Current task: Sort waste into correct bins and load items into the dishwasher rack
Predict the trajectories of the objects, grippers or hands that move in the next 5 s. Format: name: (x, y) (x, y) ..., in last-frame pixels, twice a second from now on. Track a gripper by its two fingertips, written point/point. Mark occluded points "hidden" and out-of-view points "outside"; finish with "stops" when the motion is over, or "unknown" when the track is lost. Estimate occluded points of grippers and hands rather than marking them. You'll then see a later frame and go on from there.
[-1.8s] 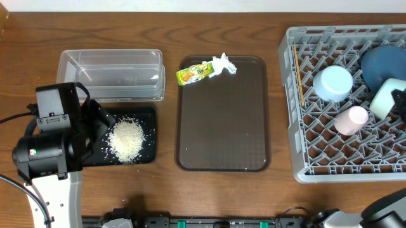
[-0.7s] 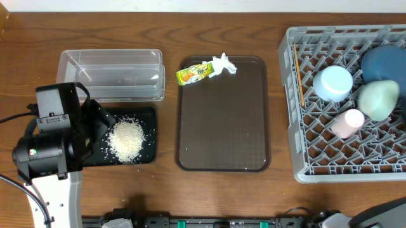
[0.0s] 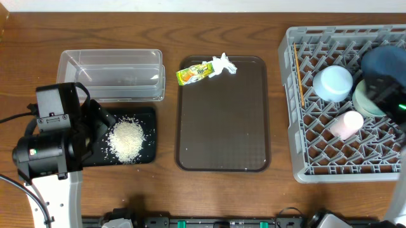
pale green bowl: (372, 98) hidden hidden (374, 105) (387, 109) (385, 103) (388, 104) (376, 98) (372, 98) hidden hidden
robot's right gripper: (362, 76)/(374, 88) (348, 87)/(365, 98) (356, 95)/(358, 97) (377, 90)/(377, 90) (399, 97)/(399, 97) (393, 98)/(393, 98) (399, 110)/(399, 112) outside (357, 76)/(374, 88) (353, 88)/(369, 98) (362, 95)/(362, 95)

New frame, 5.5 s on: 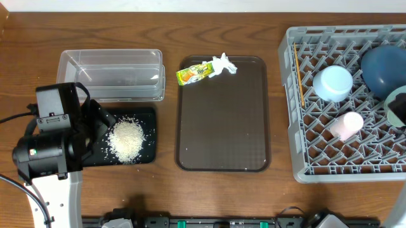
pale green bowl: (402, 107) (386, 102) (388, 106) (390, 113) (393, 122) (390, 127) (390, 127) (390, 127) (388, 131) (386, 134) (386, 134)
robot's right gripper: (401, 96)/(401, 96) (385, 98)/(385, 98) (392, 103)/(392, 103) (394, 119)/(394, 121) (397, 123)/(397, 139) outside (405, 109)/(405, 109) (395, 123)/(395, 123) (383, 132)/(383, 132) (401, 132)/(401, 132) (399, 142)/(399, 142)

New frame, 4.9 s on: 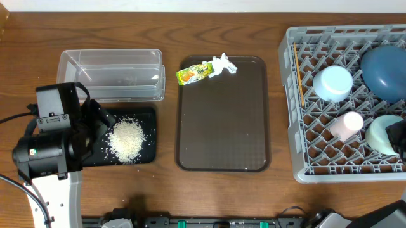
robot's left gripper: (72, 136)/(101, 111) (72, 136)/(101, 111) (72, 136)/(101, 111) (72, 136)/(101, 111) (72, 136)/(101, 111) (72, 136)/(101, 111) (99, 130)/(123, 105) (176, 95)/(203, 90) (192, 63)/(223, 67) (195, 64)/(219, 78) (188, 63)/(209, 77)
robot's right gripper: (396, 140)/(396, 140) outside (313, 90)/(323, 95) (292, 76)/(327, 84) (356, 89)/(387, 114) stops

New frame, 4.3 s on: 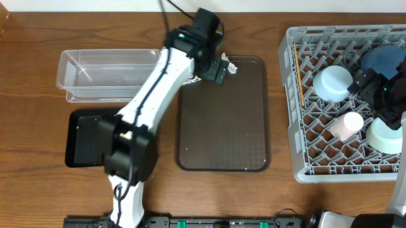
yellow-green snack wrapper: (195, 73) hidden hidden hidden hidden hidden hidden hidden (121, 71) (126, 73) (127, 73)
robot's left gripper: (196, 62)/(222, 73) (189, 69)/(210, 83) (189, 63)/(208, 77) (193, 65)/(205, 75) (199, 70)/(199, 71) (196, 38)/(196, 38) (123, 35)/(124, 34) (107, 48)/(108, 46) (113, 58)/(115, 47) (119, 59)/(128, 36) (185, 37)/(211, 39)

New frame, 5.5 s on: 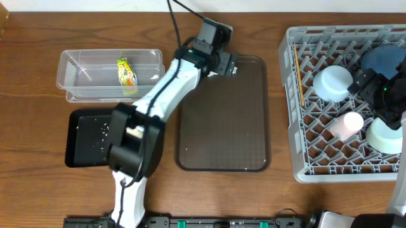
crumpled white napkin: (219, 65) (220, 65) (221, 62) (212, 49) hidden hidden (114, 75) stops
robot's left gripper: (209, 50)/(233, 59) (209, 60)/(231, 68) (219, 66)/(220, 67) (200, 42)/(201, 43) (114, 53)/(114, 52) (101, 71)/(113, 60) (96, 84)/(110, 73) (74, 142)/(95, 116) (69, 184)/(93, 153) (75, 190)/(102, 162) (106, 144)/(139, 141)

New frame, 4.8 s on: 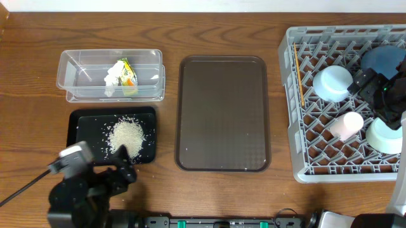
robot's left gripper: (93, 153)/(125, 142) (117, 132)/(148, 133) (121, 130)/(150, 131) (113, 130)/(140, 126) stops
robot's right gripper: (356, 89)/(384, 115) (356, 89)/(384, 115) (356, 89)/(384, 115) (356, 89)/(384, 115) (356, 89)/(384, 115) (356, 89)/(384, 115) (356, 89)/(384, 115) (369, 87)/(399, 116) (364, 86)/(399, 111) (328, 111)/(358, 126) (307, 121)/(335, 126)

